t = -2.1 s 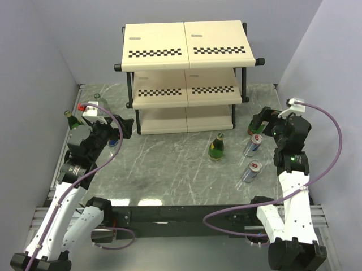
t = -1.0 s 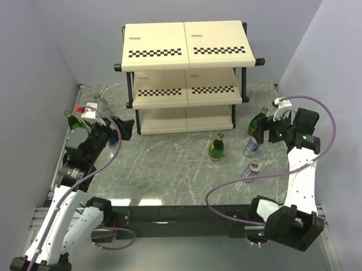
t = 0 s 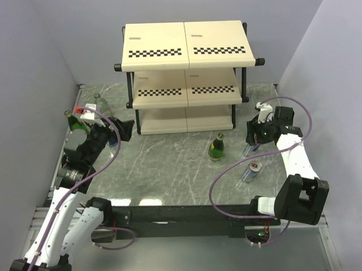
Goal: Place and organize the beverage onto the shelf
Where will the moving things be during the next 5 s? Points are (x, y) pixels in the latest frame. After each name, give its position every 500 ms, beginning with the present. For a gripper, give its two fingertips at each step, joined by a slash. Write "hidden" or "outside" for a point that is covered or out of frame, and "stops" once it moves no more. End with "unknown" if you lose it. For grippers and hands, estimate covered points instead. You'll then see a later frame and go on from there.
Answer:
silver and blue can: (253, 145) (253, 145) (256, 139) (257, 127) (247, 119) (224, 125) (194, 141) (185, 140) (183, 139) (181, 139) (179, 140)
robot's left gripper: (113, 118)/(133, 120) (113, 118)/(133, 121) (123, 117)/(141, 125) (142, 126)/(155, 137) (158, 127)/(169, 144) (178, 130)/(189, 153) (182, 130)/(195, 151) (178, 133)/(191, 150) (177, 131)/(191, 145) (178, 130)/(190, 143) (178, 130)/(189, 140)
robot's right gripper: (247, 141)/(260, 137) (249, 141)/(260, 138) (253, 137)/(264, 134) (255, 122)/(267, 118) (247, 113)/(259, 107) (223, 126)/(232, 117) (191, 140)/(198, 129) (181, 134)/(188, 123) (180, 138)/(186, 126) (178, 137)/(185, 125) (176, 137)/(183, 125)

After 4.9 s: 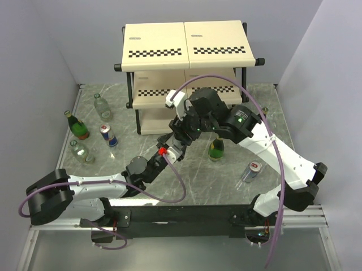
silver and blue can: (179, 139) (179, 140) (178, 139) (176, 140) (169, 138) (156, 131) (157, 134) (156, 132) (157, 128) (155, 122) (155, 117)
robot's left gripper: (179, 130)/(189, 140) (177, 129)/(190, 141) (179, 129)/(189, 139) (176, 136)/(186, 145) (164, 131)/(175, 138) (154, 134)/(164, 137) (154, 136)/(164, 138) (153, 132)/(163, 135) (154, 128)/(164, 132) (152, 121)/(162, 125) (151, 117)/(161, 120)
robot's right gripper: (176, 137)/(183, 125) (175, 138)/(182, 126) (174, 138)/(182, 126) (176, 134)/(188, 116) (210, 126)/(225, 112) (228, 131)/(244, 121) (227, 131)/(243, 120) (226, 131)/(242, 121) (226, 132)/(241, 121) stops

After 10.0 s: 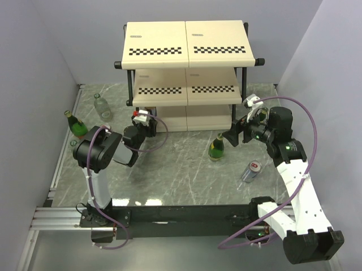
robot's left gripper: (147, 119)/(157, 121) (147, 117)/(157, 119) (142, 119)/(158, 123) (140, 120)/(157, 124) (137, 118)/(155, 126) (132, 136)/(150, 146) (129, 136)/(147, 147) (130, 137)/(148, 148) stops
robot's right gripper: (223, 133)/(237, 123) (223, 133)/(237, 123) (223, 133)/(237, 123) (223, 134)/(237, 124) (224, 150)/(232, 132) (240, 166)/(248, 146) (248, 176)/(252, 154) (253, 174)/(258, 155) (252, 179)/(257, 161) (252, 176)/(257, 161) (252, 174)/(256, 163)

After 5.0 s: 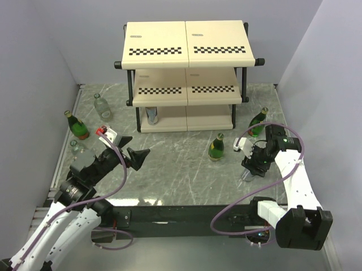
silver and blue can: (251, 171) (247, 164) (236, 151) (213, 159) (201, 154) (196, 152) (195, 152) (196, 151) stops
robot's left gripper: (132, 138)/(149, 149) (153, 137)/(166, 150) (174, 141)/(185, 159) (192, 146)/(201, 167) (198, 145)/(208, 165) (192, 142)/(205, 158) (192, 141)/(204, 155) (195, 139)/(207, 151) (196, 138)/(207, 149) stops
robot's right gripper: (252, 174)/(256, 163) (249, 167)/(253, 156) (240, 154)/(243, 141) (218, 160)/(219, 146) (204, 156)/(207, 142) (200, 152)/(203, 139) (200, 152)/(203, 139) (199, 151)/(203, 138) (199, 150)/(203, 136) (200, 149)/(204, 135) (200, 150)/(207, 131)

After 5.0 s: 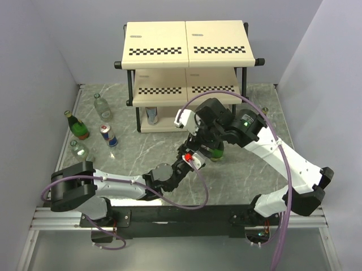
silver and blue can: (195, 149) (195, 147) (177, 139) (169, 138) (171, 136) (169, 135) (169, 135) (171, 137) (172, 138) (172, 137) (169, 136)
robot's left gripper: (196, 139)/(206, 148) (192, 141)/(202, 150) (174, 136)/(185, 143) (165, 140)/(175, 145) (168, 135)/(178, 140) (168, 135)/(177, 142) (168, 130)/(177, 138) (171, 132)/(179, 140) stops
robot's right gripper: (200, 150)/(207, 131) (207, 145)/(215, 124) (217, 135)/(225, 125) (222, 135)/(230, 126) (220, 138)/(227, 129) (208, 144)/(213, 136) (186, 120)/(188, 117) (172, 127)/(173, 124) (171, 128)/(172, 126) (172, 129)/(173, 127) (196, 110)/(198, 107)

